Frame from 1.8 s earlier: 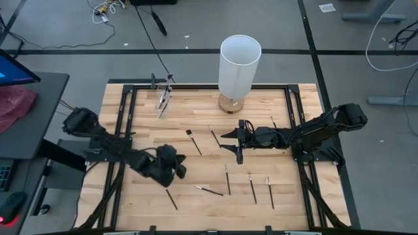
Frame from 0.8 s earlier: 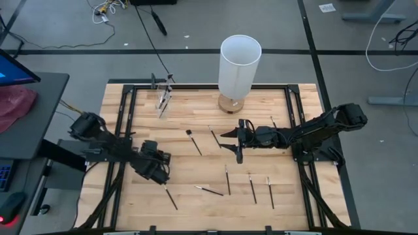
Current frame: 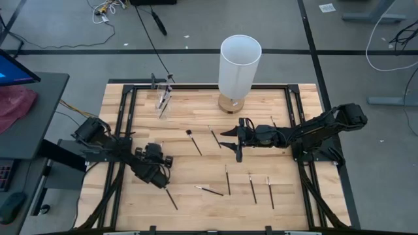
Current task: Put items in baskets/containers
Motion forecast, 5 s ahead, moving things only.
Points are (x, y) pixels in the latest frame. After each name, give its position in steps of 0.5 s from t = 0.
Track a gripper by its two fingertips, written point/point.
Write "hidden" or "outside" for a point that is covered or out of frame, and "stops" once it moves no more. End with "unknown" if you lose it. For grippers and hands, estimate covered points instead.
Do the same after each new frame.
thin black paintbrush: (160, 155) (172, 162) (172, 161) (172, 161) (171, 160) (171, 160) (172, 160) (179, 155) (189, 152) (192, 153) (195, 154)
robot's left gripper: (161, 151)/(161, 152) (175, 159)/(175, 159) (176, 157)/(176, 157) (174, 154)/(179, 157) (173, 153)/(175, 156) (173, 154)/(174, 154) (177, 154)/(177, 154) (187, 151)/(187, 152) (198, 149)/(199, 150) (201, 152)/(201, 153) (201, 152)/(201, 152)
robot's right gripper: (219, 143)/(220, 134) (219, 143)/(220, 134) (219, 143)/(220, 134) (219, 143)/(220, 134) (219, 143)/(220, 134) (219, 143)/(220, 134) (219, 143)/(220, 134) (217, 155)/(216, 146) (202, 156)/(201, 148) (204, 153)/(202, 148) (203, 153)/(203, 152)

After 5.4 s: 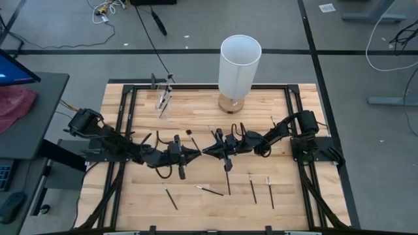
thin black paintbrush: (195, 154) (199, 153) (219, 150) (266, 140) (281, 143) (283, 144) (280, 144) (256, 152) (234, 157) (227, 158) (226, 158)
robot's left gripper: (201, 149)/(201, 152) (199, 145)/(201, 152) (199, 147)/(201, 152) (198, 147)/(199, 152) (197, 149)/(199, 153) (196, 151)/(198, 155) (196, 150)/(198, 155) (196, 149)/(198, 154) (196, 149)/(198, 154) (196, 149)/(198, 154) (208, 151)/(210, 156)
robot's right gripper: (203, 153)/(203, 153) (203, 154)/(203, 154) (213, 148)/(213, 148) (257, 144)/(259, 141) (280, 149)/(282, 141) (283, 148)/(285, 141) (281, 149)/(282, 148) (257, 161)/(257, 161) (237, 158)/(237, 158) (224, 158)/(224, 158) (230, 151)/(230, 149)

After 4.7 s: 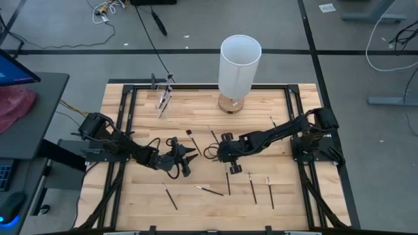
thin black paintbrush: (226, 158) (227, 158) (227, 158) (226, 158) (226, 158) (219, 156) (213, 154) hidden hidden hidden hidden
wide-headed black paintbrush: (194, 142) (194, 142) (194, 142) (194, 142) (194, 142) (194, 142) (194, 142) (194, 142) (194, 142) (191, 144) (186, 146)
thin black paintbrush: (215, 137) (215, 137) (215, 137) (215, 137) (215, 137) (215, 137) (217, 136) (226, 133) (234, 130) (242, 129) (249, 128)
robot's left gripper: (197, 150)/(199, 154) (221, 151)/(222, 156) (232, 153)/(233, 160) (227, 159)/(227, 160) (227, 159)/(227, 159) (231, 158)/(231, 159) (222, 153)/(222, 153) (219, 143)/(219, 143) (191, 130)/(195, 132) (184, 124)/(191, 125) (183, 123)/(190, 124)
robot's right gripper: (222, 157)/(222, 156) (238, 144)/(239, 142) (244, 142)/(245, 140) (244, 143)/(244, 141) (245, 148)/(245, 146) (248, 155)/(248, 154) (248, 156)/(248, 154) (244, 156)/(244, 154) (238, 154)/(238, 152) (235, 152)/(235, 150) (235, 152)/(235, 150)

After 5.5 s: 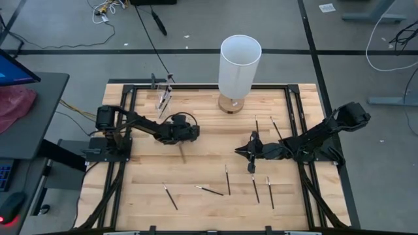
thin black paintbrush: (257, 127) (264, 127) (269, 128) stops
robot's left gripper: (188, 127)/(189, 127) (196, 133)/(196, 133) (201, 147)/(201, 147) (200, 148)/(202, 150) (197, 151)/(200, 155) (200, 152)/(202, 154) (201, 154)/(205, 160) (199, 156)/(200, 160) (200, 158)/(200, 158) (202, 156)/(202, 156) (208, 151)/(208, 152)

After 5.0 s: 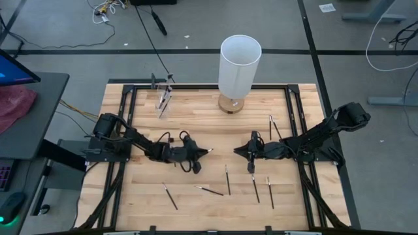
thin black paintbrush: (201, 155) (203, 153) (206, 151) (207, 150) (205, 151) (205, 151) (205, 151) (195, 138) (181, 123) (166, 107) (161, 103)
robot's left gripper: (208, 151)/(208, 152) (214, 148)/(214, 149) (214, 149)/(214, 149) (214, 149)/(214, 150) (212, 145)/(214, 153) (214, 149)/(215, 152) (215, 151)/(215, 151) (207, 142)/(207, 143) (184, 105)/(185, 105) (170, 97)/(170, 97) (164, 102)/(165, 102)
robot's right gripper: (233, 152)/(234, 150) (226, 154)/(227, 149) (215, 151)/(216, 145) (216, 148)/(216, 147) (216, 147)/(216, 147) (212, 146)/(212, 146) (213, 147)/(213, 147) (217, 147)/(218, 141) (223, 147)/(224, 140) stops

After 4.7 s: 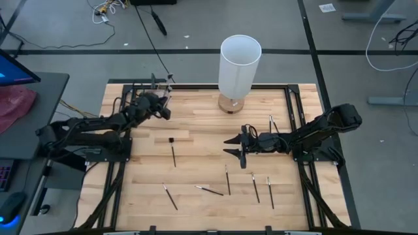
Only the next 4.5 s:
robot's left gripper: (167, 98)/(167, 98) (164, 102)/(165, 103) (163, 102)/(166, 104) (176, 104)/(179, 107) (179, 144)/(180, 146) (167, 157)/(170, 160) (168, 149)/(176, 153) (170, 147)/(174, 149) (174, 151)/(174, 152) (191, 154)/(192, 154)

